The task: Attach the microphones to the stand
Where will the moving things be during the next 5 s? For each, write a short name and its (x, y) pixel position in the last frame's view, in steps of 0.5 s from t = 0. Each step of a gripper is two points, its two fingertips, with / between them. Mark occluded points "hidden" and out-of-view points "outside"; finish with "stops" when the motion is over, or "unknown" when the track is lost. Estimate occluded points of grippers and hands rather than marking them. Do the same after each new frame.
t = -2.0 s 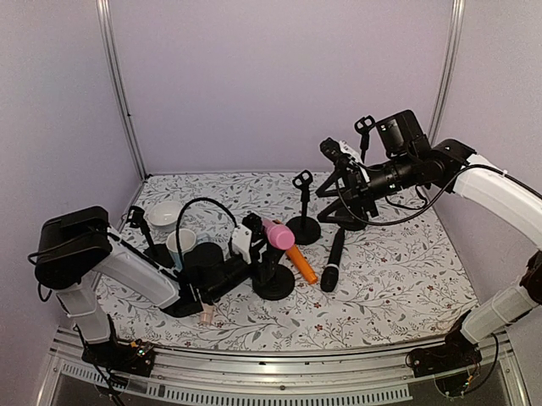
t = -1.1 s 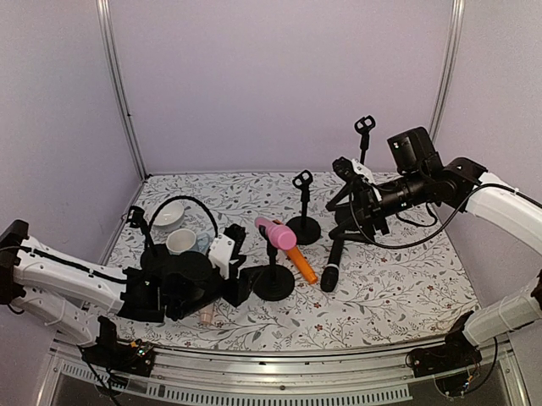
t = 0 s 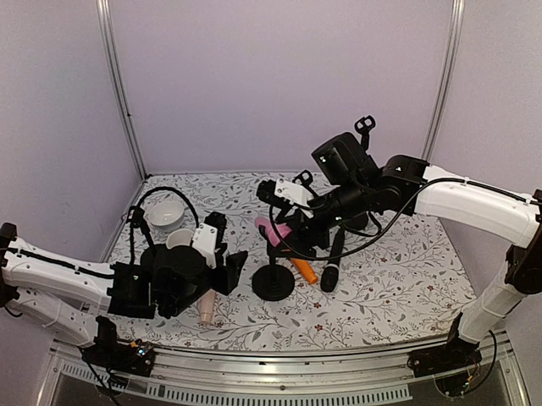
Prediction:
pink microphone: (275, 232) (281, 221) (283, 223) (285, 226) (289, 219) (294, 211) (350, 162) (405, 171) (420, 172) (426, 172) (427, 172)
short black microphone stand: (273, 269) (277, 264) (279, 265) (281, 266) (284, 263) (286, 259) (334, 207) (390, 211) (405, 209) (409, 207) (409, 207)
robot's left gripper: (227, 247)/(246, 254) (227, 246)/(247, 254) (225, 246)/(244, 254) (225, 246)/(244, 253) (225, 246)/(244, 253) (225, 244)/(244, 252) (221, 238)/(241, 246) (223, 232)/(243, 240) (223, 237)/(242, 246) stops
robot's right gripper: (272, 255)/(276, 223) (289, 234)/(299, 206) (288, 235)/(296, 208) (295, 240)/(301, 219) (295, 235)/(301, 219) (307, 219)/(312, 203) (360, 168)/(369, 156) (409, 176)/(420, 169) (423, 173)/(434, 169) (421, 174)/(435, 168) (428, 146)/(449, 139)

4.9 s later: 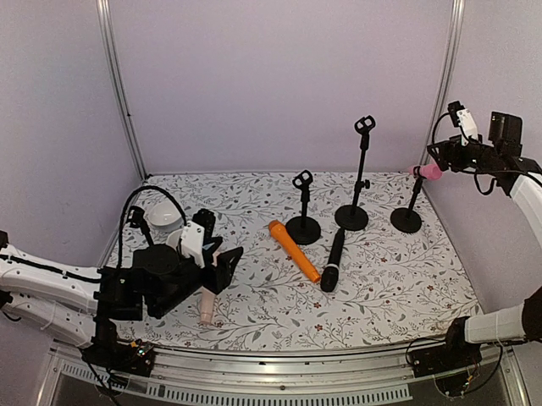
short black microphone stand: (303, 215) (303, 215) (303, 215) (303, 215) (303, 215) (303, 215) (302, 212) (281, 180) (256, 234) (258, 257) (268, 262)
robot's left gripper: (222, 240)/(242, 250) (203, 214)/(226, 220) (161, 214)/(185, 215) (247, 208)/(267, 214) (292, 196)/(309, 202) (303, 192)/(313, 195) (305, 189)/(311, 191) (291, 146)/(298, 150) (263, 208)/(270, 212) (264, 232)/(271, 236) (273, 235)/(279, 239)
robot's right gripper: (428, 148)/(450, 140) (371, 202)/(376, 185) (340, 259)/(337, 235) (339, 259)/(340, 236) (339, 255)/(341, 231) (339, 254)/(341, 230) (339, 255)/(342, 231) (339, 255)/(342, 231) (338, 258)/(341, 235) stops

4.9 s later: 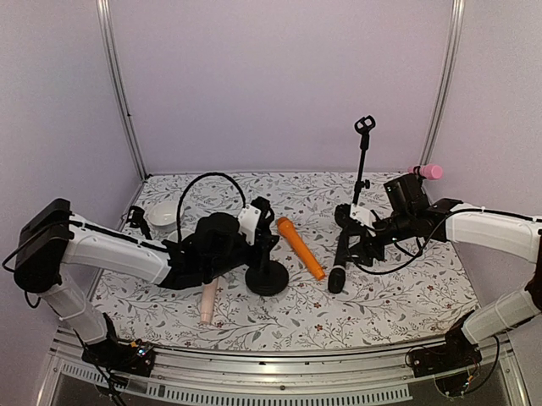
robot's left gripper: (271, 234)/(278, 238) (276, 239)/(282, 242) (269, 242)/(289, 252) (244, 261)/(276, 277) (221, 254)/(255, 269) (199, 217)/(237, 225) (195, 210)/(233, 217) (193, 208)/(229, 213) (196, 206)/(231, 211) (201, 195)/(237, 201) (193, 200)/(227, 203)
robot's right gripper: (338, 258)/(341, 235) (338, 261)/(341, 239) (338, 264)/(342, 242) (344, 252)/(350, 229) (346, 259)/(351, 236) (316, 261)/(323, 243) (296, 265)/(307, 250) (297, 260)/(305, 251) (302, 225)/(307, 219) (300, 236)/(312, 222) (301, 258)/(311, 246)

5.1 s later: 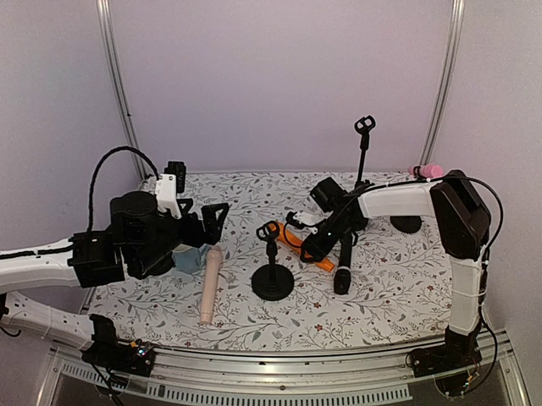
orange microphone: (302, 246) (297, 242) (301, 157) (304, 139) (306, 138) (304, 136) (303, 141) (305, 163) (307, 165) (309, 163) (316, 153)
robot's left gripper: (192, 201)/(227, 205) (194, 203)/(229, 207) (215, 168)/(254, 169) (273, 135)/(307, 128) (293, 133)/(313, 127) (301, 122)/(313, 120) (306, 129)/(316, 136) (315, 155)/(322, 164) (317, 159)/(324, 169) (312, 153)/(325, 169) (311, 151)/(326, 169)
robot's right gripper: (301, 261)/(311, 249) (304, 258)/(309, 252) (307, 180)/(313, 174) (311, 159)/(316, 153) (310, 159)/(316, 153) (306, 172)/(318, 155) (343, 144)/(343, 123) (322, 143)/(317, 123) (311, 139)/(310, 131) (311, 135)/(310, 127) (318, 124)/(318, 115)

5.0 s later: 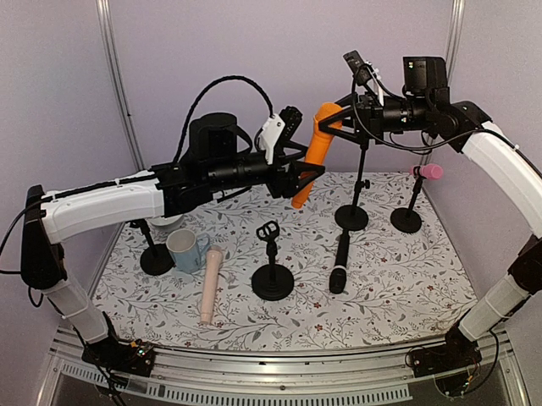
short black microphone stand: (272, 267) (272, 267) (272, 267) (272, 267) (272, 267) (272, 267) (272, 267) (272, 267) (272, 267) (277, 261) (279, 246)
orange microphone: (316, 153) (317, 147) (318, 149) (319, 150) (322, 151) (340, 151) (345, 151) (345, 151) (342, 154) (339, 154) (325, 153)
robot's left gripper: (311, 151)/(326, 169) (315, 156)/(324, 168) (317, 161)/(324, 171) (317, 161)/(324, 171) (317, 162)/(324, 173) (268, 159)/(293, 183) (242, 226)/(262, 243) (253, 238)/(271, 247) (263, 244)/(279, 250) (274, 239)/(280, 242) (278, 220)/(284, 222)
robot's right gripper: (318, 124)/(318, 116) (323, 119)/(322, 109) (328, 138)/(325, 118) (322, 132)/(320, 116) (320, 131)/(319, 121) (341, 130)/(343, 120) (348, 132)/(351, 122) (348, 131)/(351, 121) (344, 134)/(347, 124) (343, 134)/(346, 125) (335, 132)/(333, 121)

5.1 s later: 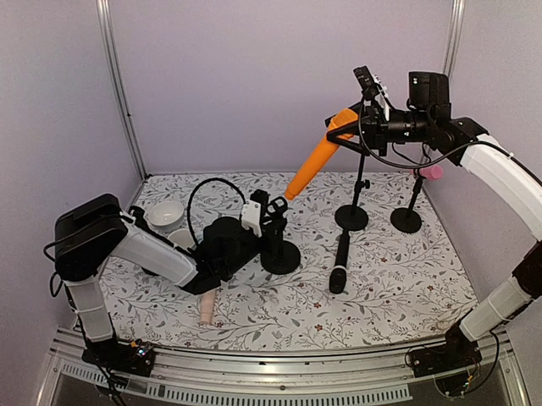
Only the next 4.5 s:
orange microphone: (321, 153) (308, 171) (311, 178) (305, 182) (299, 186) (294, 186) (289, 189) (286, 192) (283, 194) (285, 198)
robot's right gripper: (326, 135)/(325, 124) (312, 157)/(313, 145) (317, 173)/(317, 158) (309, 180)/(310, 162) (304, 187)/(305, 170) (299, 185)/(300, 170) (293, 193)/(294, 177) (286, 198)/(288, 183) (282, 202)/(284, 188) (285, 206)/(287, 191)

